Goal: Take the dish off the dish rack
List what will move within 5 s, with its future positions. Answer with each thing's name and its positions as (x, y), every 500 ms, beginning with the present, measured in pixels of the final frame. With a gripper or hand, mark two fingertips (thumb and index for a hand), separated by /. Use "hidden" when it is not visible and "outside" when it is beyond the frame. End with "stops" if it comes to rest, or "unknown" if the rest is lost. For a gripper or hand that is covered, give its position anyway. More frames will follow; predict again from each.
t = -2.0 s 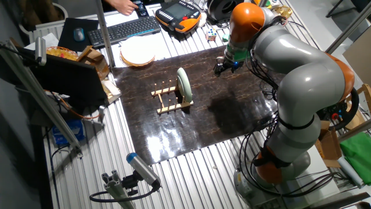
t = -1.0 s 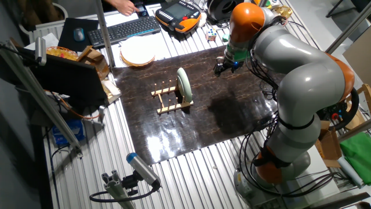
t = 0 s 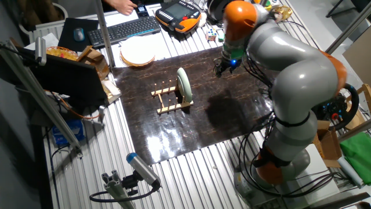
human hand: (136, 6)/(133, 10) (137, 8)/(132, 11) (115, 10)/(114, 15) stops
gripper: (218, 76)/(229, 72) (222, 76)/(226, 74) (224, 75)/(224, 75) (224, 75)/(224, 75) (224, 75)/(224, 75) (224, 75)/(224, 75) (223, 75)/(223, 75) (219, 74)/(219, 74) (208, 73)/(208, 73) (199, 73)/(199, 73) (198, 73)/(198, 73)

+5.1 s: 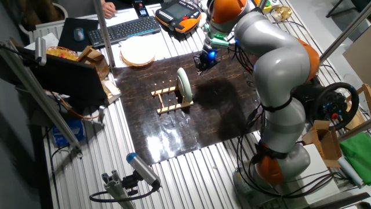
gripper: (198, 73)/(198, 73) (193, 72)/(199, 74) (189, 71)/(197, 74) (189, 71)/(198, 73) (188, 71)/(196, 73) (182, 71)/(191, 74) (180, 74)/(187, 76) (181, 75)/(185, 76) (183, 75)/(184, 75) stops

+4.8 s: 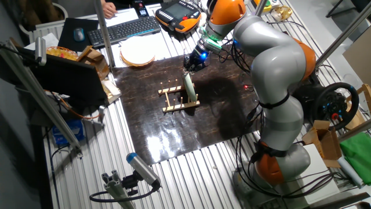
pale green dish: (190, 86) (191, 85) (193, 85) (194, 85) (196, 85) (198, 84) (199, 84) (201, 85) stops
wooden dish rack: (179, 96) (181, 96) (182, 96) (183, 95) (185, 95) (186, 95) (187, 95) (188, 96) (189, 95) stops
gripper: (184, 74)/(185, 74) (185, 73)/(185, 73) (187, 71)/(188, 72) (188, 71)/(188, 72) (190, 71)/(191, 72) (193, 71)/(194, 72) (195, 72)/(196, 73) stops

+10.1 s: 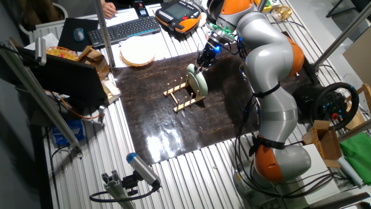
gripper: (195, 70)/(198, 72) (195, 71)/(198, 71) (196, 71)/(197, 71) (196, 71)/(197, 71) (196, 70)/(196, 71) (196, 70)/(196, 70) (197, 70)/(197, 70) (196, 70)/(196, 70) (193, 70)/(194, 71) (191, 72)/(191, 72) (188, 72)/(188, 72)

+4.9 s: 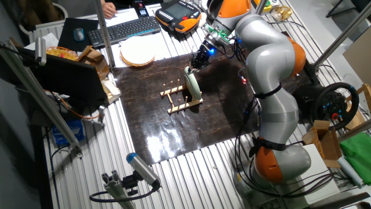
human hand: (117, 11)/(113, 15) (117, 11)/(113, 15) (117, 11)/(113, 15) (117, 11)/(113, 15) (117, 11)/(113, 15) (131, 21)/(128, 26) (169, 45)/(167, 55) (185, 62)/(181, 71) (189, 66)/(185, 75) (187, 67)/(184, 76) (176, 52)/(174, 60)
gripper: (189, 72)/(189, 72) (188, 72)/(188, 73) (188, 72)/(188, 72) (188, 72)/(189, 72) (189, 70)/(191, 71) (192, 69)/(195, 69) (198, 66)/(201, 66) (200, 65)/(202, 65) stops

